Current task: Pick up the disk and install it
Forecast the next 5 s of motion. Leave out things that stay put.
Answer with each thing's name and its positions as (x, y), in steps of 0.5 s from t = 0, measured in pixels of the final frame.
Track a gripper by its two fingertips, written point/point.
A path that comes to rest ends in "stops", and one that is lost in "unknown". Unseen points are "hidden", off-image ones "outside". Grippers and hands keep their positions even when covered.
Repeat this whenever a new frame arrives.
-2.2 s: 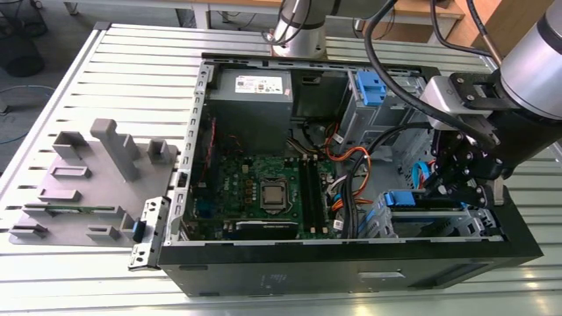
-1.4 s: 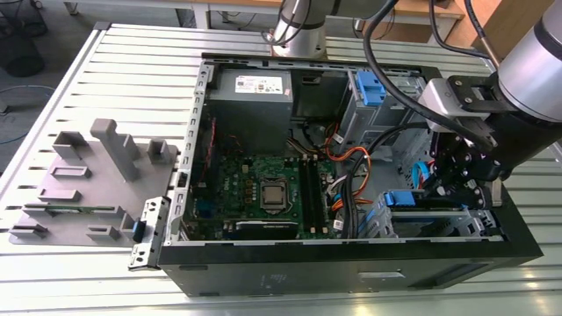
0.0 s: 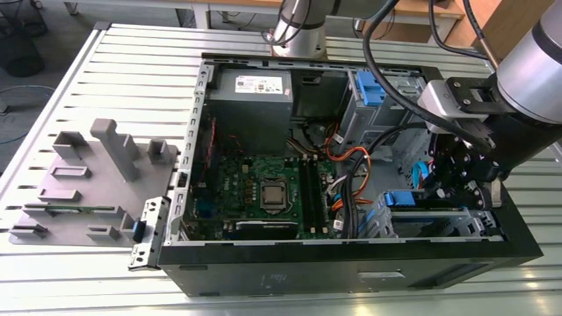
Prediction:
gripper: (432, 185)/(435, 194) (433, 184)/(437, 193) (439, 178)/(442, 187) (443, 173)/(447, 183) (446, 173)/(450, 183) stops

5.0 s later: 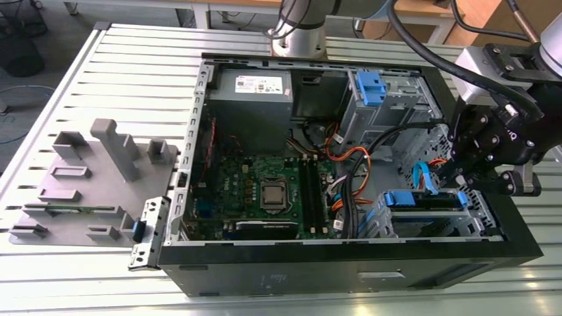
gripper: (448, 173)/(452, 182) (448, 173)/(452, 182) (447, 171)/(451, 180) (445, 168)/(448, 177) (443, 165)/(446, 174) (441, 163)/(445, 171) (442, 161)/(446, 170) (444, 160)/(447, 169) stops

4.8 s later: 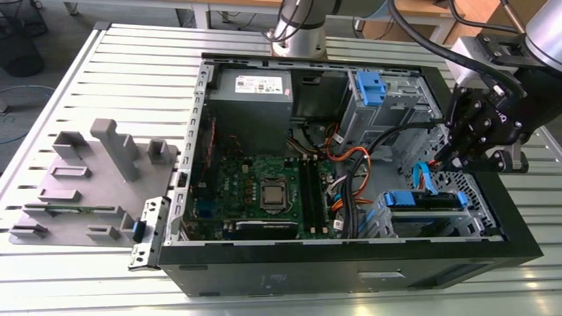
gripper: (445, 158)/(449, 166) (445, 157)/(449, 166) (443, 152)/(452, 172) (445, 152)/(454, 172) (450, 153)/(459, 173) (454, 155)/(463, 175) (455, 160)/(465, 179) (457, 162)/(467, 181) (457, 162)/(467, 181) (457, 162)/(466, 181) (460, 169)/(463, 175)

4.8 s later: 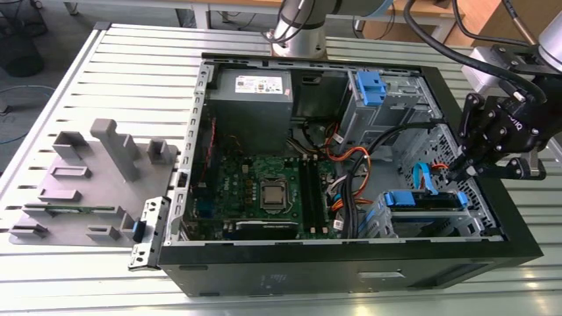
gripper: (459, 167)/(464, 176) (460, 170)/(462, 174) (459, 170)/(461, 174) (455, 170)/(457, 174) (453, 172)/(454, 176) (451, 175)/(453, 179) (454, 180)/(456, 184) (455, 184)/(457, 188) stops

